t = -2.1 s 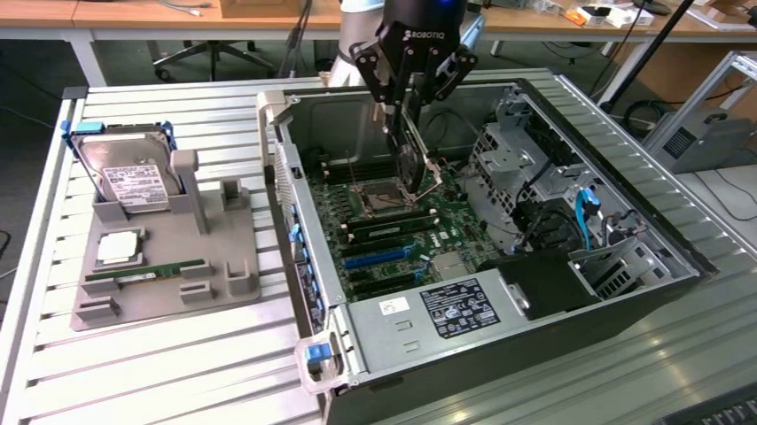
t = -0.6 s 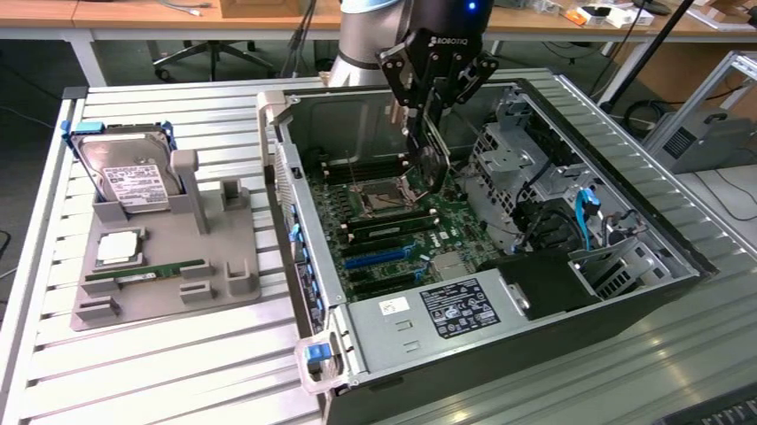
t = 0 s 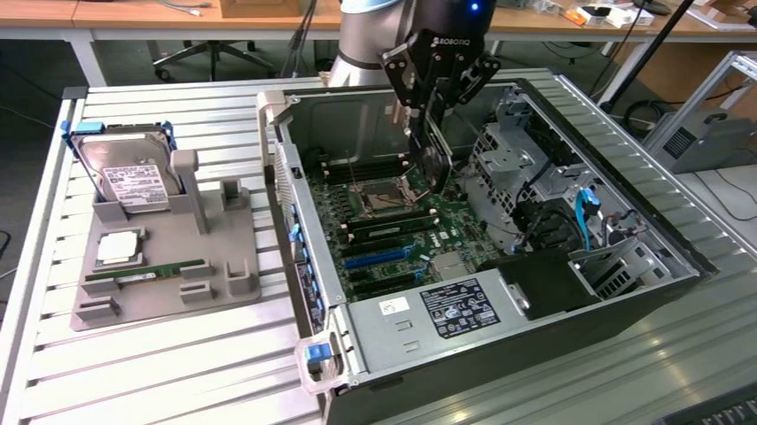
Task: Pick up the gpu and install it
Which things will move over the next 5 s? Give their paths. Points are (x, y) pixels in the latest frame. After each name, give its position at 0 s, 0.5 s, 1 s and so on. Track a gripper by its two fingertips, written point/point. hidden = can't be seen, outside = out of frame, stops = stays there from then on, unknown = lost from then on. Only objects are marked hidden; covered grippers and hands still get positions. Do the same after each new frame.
graphics card: (427, 148) (429, 148) (432, 148) (435, 148) (438, 148) stops
gripper: (451, 127)/(438, 128) (452, 128)/(440, 128) (455, 128)/(443, 129) (457, 128)/(445, 129) (461, 128)/(449, 129) (464, 128)/(452, 129) stops

